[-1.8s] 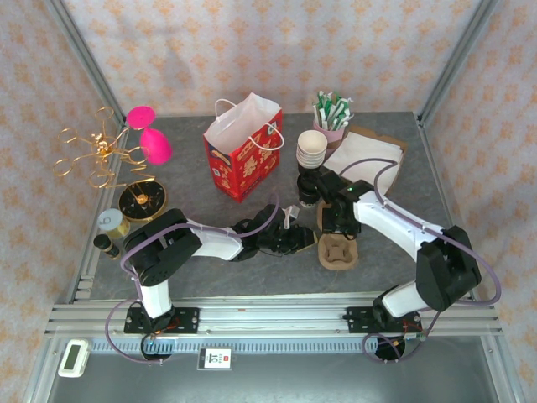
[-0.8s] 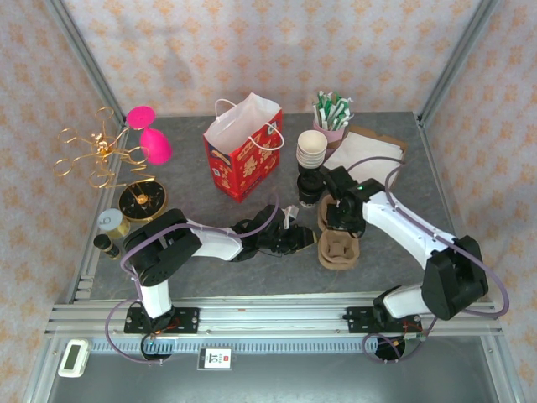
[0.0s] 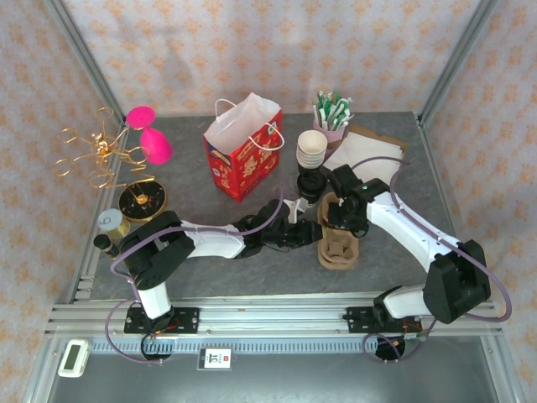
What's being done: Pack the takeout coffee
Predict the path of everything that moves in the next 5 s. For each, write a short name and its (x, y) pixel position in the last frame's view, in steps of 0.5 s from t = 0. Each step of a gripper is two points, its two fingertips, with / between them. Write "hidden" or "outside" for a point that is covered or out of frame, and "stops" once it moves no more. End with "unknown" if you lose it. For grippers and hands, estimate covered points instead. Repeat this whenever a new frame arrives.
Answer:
robot's left gripper: (321, 236)/(326, 234) (323, 239)/(327, 237) (327, 237)/(328, 237) (328, 238)/(328, 238) (328, 238)/(328, 238) (326, 237)/(328, 236) (316, 230)/(322, 228) (299, 222)/(305, 221) (292, 225)/(298, 224) stops
robot's right gripper: (335, 224)/(345, 226) (336, 224)/(345, 225) (336, 224)/(346, 225) (334, 224)/(347, 226) (334, 225)/(343, 227) (335, 225)/(344, 227) (339, 223)/(347, 224) (332, 222)/(341, 223) (327, 224)/(336, 225) stops

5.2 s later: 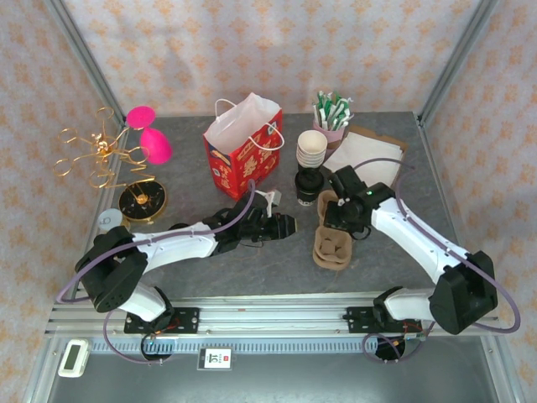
red paper bag: (243, 149) (243, 149) (243, 149) (244, 150) (244, 150) (248, 161) (254, 178) (260, 192) (266, 195) stops
brown pulp cup carrier: (334, 227) (337, 223) (338, 218) (338, 217) (339, 215) (339, 215) (339, 217) (339, 219) (339, 221) (337, 223) (337, 217)
robot's left gripper: (290, 226)/(296, 225) (279, 199)/(287, 200) (233, 139)/(253, 141) (240, 133)/(261, 139) (243, 137)/(253, 140) (253, 144)/(253, 144) (270, 169)/(270, 169) (269, 184)/(269, 184) (275, 184)/(294, 183) (228, 152)/(251, 146) (235, 172)/(252, 172)
robot's right gripper: (330, 223)/(339, 225) (334, 220)/(343, 221) (334, 215)/(343, 216) (335, 214)/(344, 215) (335, 213)/(343, 214) (336, 210)/(344, 211) (337, 212)/(345, 213) (336, 215)/(343, 216) (336, 218)/(344, 219) (335, 220)/(343, 221) (335, 214)/(342, 216)

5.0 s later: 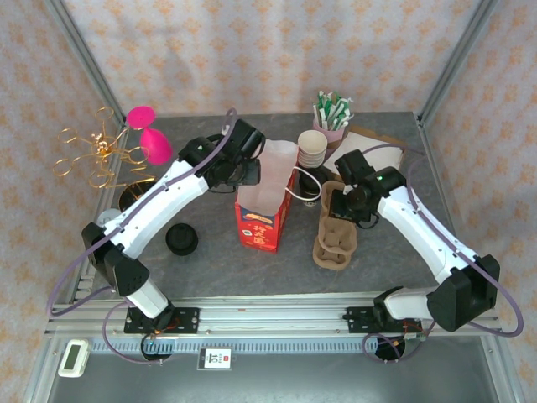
red paper bag: (266, 194) (258, 187) (244, 176) (248, 176) (253, 177) (256, 177) (259, 177) (258, 177) (257, 177) (261, 177) (264, 178)
brown pulp cup carrier: (337, 217) (336, 209) (331, 198) (315, 182) (300, 166) (286, 155) (281, 156) (280, 160) (277, 160) (276, 161) (278, 165)
robot's left gripper: (235, 172)/(252, 172) (240, 165)/(240, 165) (228, 152)/(228, 152) (234, 154)/(234, 154) (237, 152)/(237, 152) (239, 152)/(240, 152) (245, 152)/(245, 152) (249, 153)/(250, 153) stops
robot's right gripper: (335, 214)/(342, 215) (335, 206)/(341, 208) (327, 195)/(334, 197) (317, 175)/(323, 178) (302, 157)/(308, 160) (284, 148)/(290, 151) (281, 156)/(286, 159) (284, 157)/(289, 160) (277, 154)/(281, 156) (277, 153)/(282, 156) (282, 160)/(286, 162)

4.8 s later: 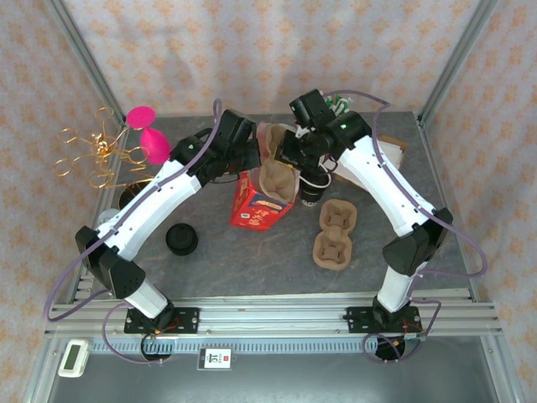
brown pulp cup carrier: (278, 164) (279, 168) (281, 172) (281, 176) (278, 177) (275, 178) (270, 179) (266, 180) (266, 182) (268, 184) (267, 186)
robot's left gripper: (250, 155)/(251, 155) (256, 157)/(256, 157) (255, 157)/(255, 157) (256, 157)/(256, 157) (257, 156)/(258, 156) (249, 160)/(249, 160) (237, 164)/(243, 161) (228, 167)/(239, 162) (235, 168)/(238, 167) (241, 167)/(243, 167) (245, 170)/(247, 168)
robot's right gripper: (279, 160)/(284, 162) (281, 163)/(285, 165) (277, 165)/(286, 168) (278, 172)/(290, 178) (277, 175)/(289, 179) (273, 170)/(287, 174) (266, 177)/(281, 179) (264, 180)/(278, 181) (260, 175)/(274, 177) (254, 174)/(268, 175) (262, 183)/(272, 183)

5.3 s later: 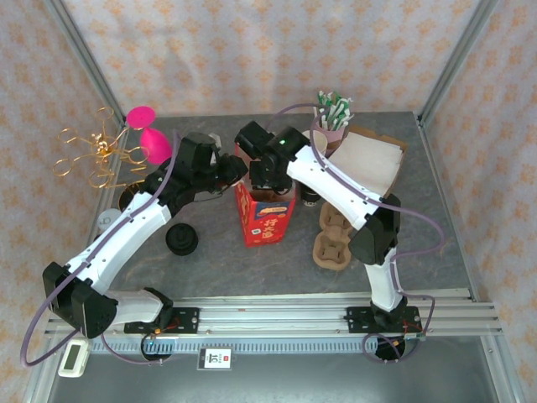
brown pulp cup carrier: (266, 187) (264, 188) (263, 186) (264, 188) (266, 191) (268, 200) (268, 201) (268, 204) stops
robot's right gripper: (261, 185)/(271, 186) (259, 187)/(270, 187) (254, 183)/(266, 183) (255, 186)/(265, 186) (259, 188)/(269, 187) (262, 195)/(272, 193) (252, 195)/(262, 195) (264, 194)/(274, 193) (258, 192)/(269, 192) (262, 198)/(274, 196) (259, 189)/(269, 189)

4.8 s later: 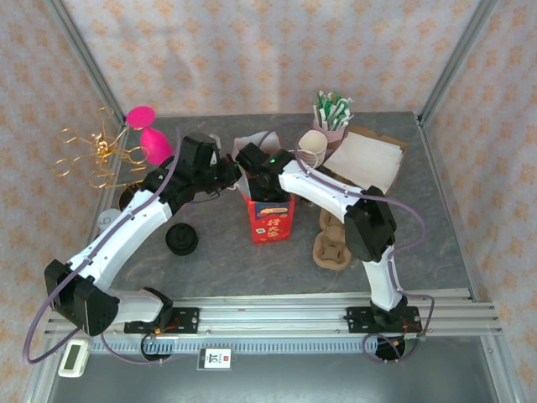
robot's right gripper: (261, 196)/(272, 195) (253, 182)/(263, 181) (262, 187)/(272, 186) (258, 183)/(271, 181) (259, 185)/(274, 184) (258, 188)/(275, 186) (259, 195)/(272, 194) (255, 187)/(267, 186) (254, 188)/(270, 186) (257, 193)/(275, 191) (259, 198)/(268, 197)

